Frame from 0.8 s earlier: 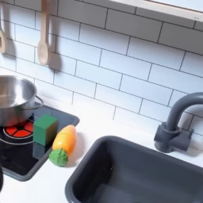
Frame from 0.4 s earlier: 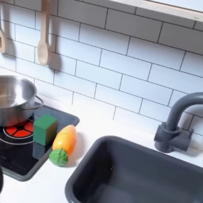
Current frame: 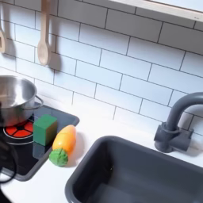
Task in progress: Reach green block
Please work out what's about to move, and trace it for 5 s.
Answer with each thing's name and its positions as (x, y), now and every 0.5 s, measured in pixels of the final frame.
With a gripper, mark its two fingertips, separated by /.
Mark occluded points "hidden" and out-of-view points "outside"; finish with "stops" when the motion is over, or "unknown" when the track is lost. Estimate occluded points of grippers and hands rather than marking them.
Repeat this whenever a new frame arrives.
gripper: outside outside/(17, 195) outside/(26, 164) outside/(33, 139) (5, 121)/(38, 128) (14, 111)/(44, 117) (12, 104)/(41, 110) (13, 104)/(41, 110) (17, 108)/(43, 114) (23, 111)/(49, 118) (28, 113)/(53, 120)

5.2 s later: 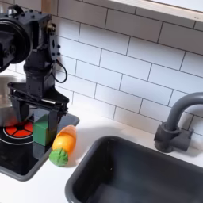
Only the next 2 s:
gripper: (28, 115)/(53, 122) (29, 121)/(53, 128) (29, 126)/(53, 133) (29, 132)/(52, 139) (29, 133)/(52, 140)

